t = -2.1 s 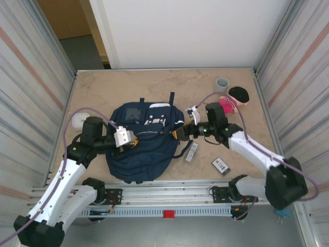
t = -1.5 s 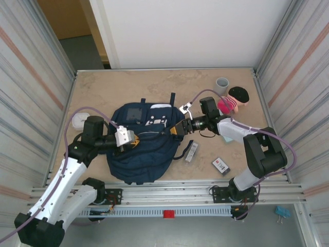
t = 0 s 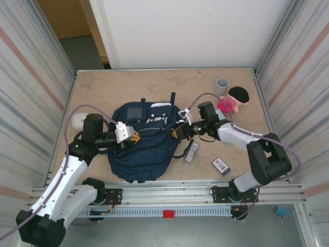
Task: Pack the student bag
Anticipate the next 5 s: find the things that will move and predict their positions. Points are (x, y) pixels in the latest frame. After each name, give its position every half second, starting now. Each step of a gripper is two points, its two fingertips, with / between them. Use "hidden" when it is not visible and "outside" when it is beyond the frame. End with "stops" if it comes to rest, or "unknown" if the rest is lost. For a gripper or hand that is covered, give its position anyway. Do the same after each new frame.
navy blue backpack: (145, 140) (148, 136) (153, 134) stops
robot's left gripper: (139, 136)/(139, 136) (138, 132)/(138, 132) (147, 134)/(147, 134) (147, 135)/(147, 135) (146, 138)/(146, 138) (147, 137)/(147, 138) (148, 138)/(149, 139) (140, 127)/(148, 134) (145, 145)/(155, 149) (154, 151)/(163, 153) (158, 154)/(167, 155)
robot's right gripper: (173, 133)/(173, 133) (173, 135)/(173, 135) (162, 151)/(163, 150) (165, 145)/(171, 142) (167, 134)/(173, 138) (167, 136)/(173, 142) (167, 133)/(168, 134) stops

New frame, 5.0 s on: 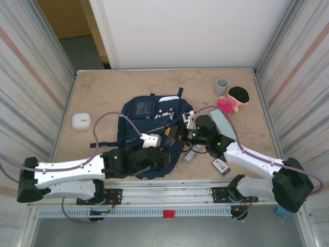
navy blue backpack: (153, 135) (153, 135) (153, 135) (156, 134) (159, 133) (159, 132) (158, 131) (158, 130) (157, 135) stops
robot's left gripper: (158, 154)/(167, 155) (158, 153)/(166, 153) (159, 153)/(161, 153) (148, 154)/(148, 154) (148, 151)/(149, 151) (151, 150)/(152, 150) (138, 145)/(139, 145) (142, 145)/(142, 145) (126, 131)/(126, 131) (116, 125)/(123, 123) (112, 133)/(122, 129)
robot's right gripper: (166, 132)/(167, 132) (166, 132)/(166, 132) (167, 133)/(168, 133) (176, 124)/(177, 124) (167, 125)/(172, 131) (164, 131)/(165, 132) (166, 118)/(171, 123) (157, 130)/(158, 131) (160, 117)/(160, 118) (160, 113)/(160, 114) (146, 115)/(147, 115)

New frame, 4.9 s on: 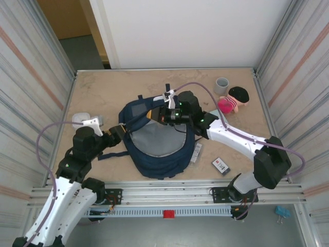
navy blue backpack: (158, 136) (155, 132) stops
light blue pencil case: (224, 126) (224, 126) (224, 126) (224, 126) (224, 126) (224, 126) (223, 126) (221, 126) (220, 127) (216, 113) (209, 108)
robot's left gripper: (111, 131)/(122, 127) (113, 137)/(124, 134) (124, 141)/(137, 140) (130, 139)/(145, 140) (132, 139)/(146, 139) (133, 140)/(147, 140) (132, 139)/(146, 139) (130, 137)/(144, 136) (131, 136)/(145, 136) (139, 132)/(151, 142) (145, 134)/(151, 148)
robot's right gripper: (148, 114)/(149, 114) (143, 117)/(147, 119) (160, 135)/(172, 136) (196, 150)/(211, 152) (207, 145)/(222, 149) (215, 129)/(232, 131) (217, 125)/(234, 126) (211, 130)/(227, 132) (213, 129)/(225, 130) (210, 115)/(221, 116) (201, 112)/(211, 112)

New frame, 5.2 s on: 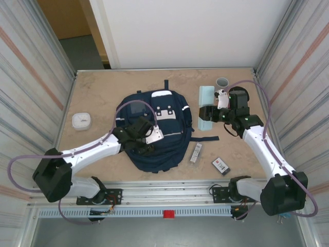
light blue pencil case: (206, 108) (193, 120) (181, 133) (170, 139) (158, 142) (156, 139) (158, 133) (161, 128) hidden hidden hidden
robot's left gripper: (146, 135)/(151, 146) (149, 129)/(149, 129) (146, 126)/(146, 126) (144, 124)/(144, 124) (145, 124)/(146, 124) (144, 124)/(144, 124) (144, 124)/(144, 124) (145, 121)/(145, 121) (139, 121)/(139, 121) (140, 128)/(141, 128) (143, 136)/(143, 137)
robot's right gripper: (200, 111)/(210, 110) (198, 111)/(207, 110) (182, 126)/(189, 116) (171, 159)/(171, 144) (165, 149)/(163, 136) (164, 143)/(165, 130) (157, 153)/(157, 145) (148, 135)/(149, 131) (151, 145)/(154, 136) (167, 148)/(174, 140) (203, 140)/(217, 142)

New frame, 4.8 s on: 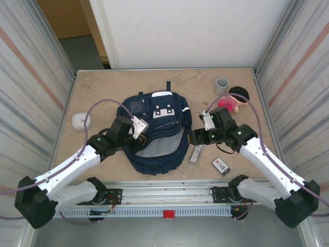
small dark box with white label: (221, 166) (221, 166) (221, 166) (216, 161) (211, 156) (210, 154) (209, 156) (210, 155) (208, 151) (206, 145) (203, 138)
robot's right gripper: (191, 138)/(202, 136) (209, 149)/(225, 152) (207, 156)/(222, 159) (206, 157)/(218, 163) (202, 132)/(217, 139) (207, 145)/(221, 153) (205, 152)/(219, 158) (204, 154)/(219, 157) (209, 147)/(224, 152) (207, 152)/(221, 155) (208, 146)/(218, 148)

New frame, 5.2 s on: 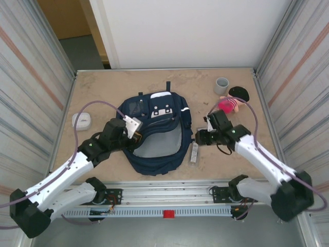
navy blue backpack: (155, 132) (155, 133) (154, 134) (154, 134) (154, 131) (155, 129) (155, 127) (158, 124) (159, 123) (160, 122) (161, 122)
small dark box with white label: (203, 136) hidden hidden (156, 140) hidden hidden hidden hidden hidden hidden hidden
robot's left gripper: (138, 134)/(139, 135) (139, 129)/(139, 129) (138, 128)/(139, 128) (138, 128)/(139, 128) (149, 147)/(149, 147) (157, 142)/(157, 143) (158, 134)/(165, 138) (126, 127)/(138, 129) (126, 130)/(136, 129) (136, 130)/(142, 129) (139, 134)/(143, 135)
robot's right gripper: (199, 138)/(209, 138) (169, 150)/(174, 140) (161, 147)/(166, 137) (160, 143)/(170, 131) (167, 150)/(177, 148) (171, 145)/(180, 150) (169, 136)/(175, 141) (174, 123)/(175, 123) (175, 116)/(175, 117) (178, 115)/(178, 115) (181, 112)/(181, 113)

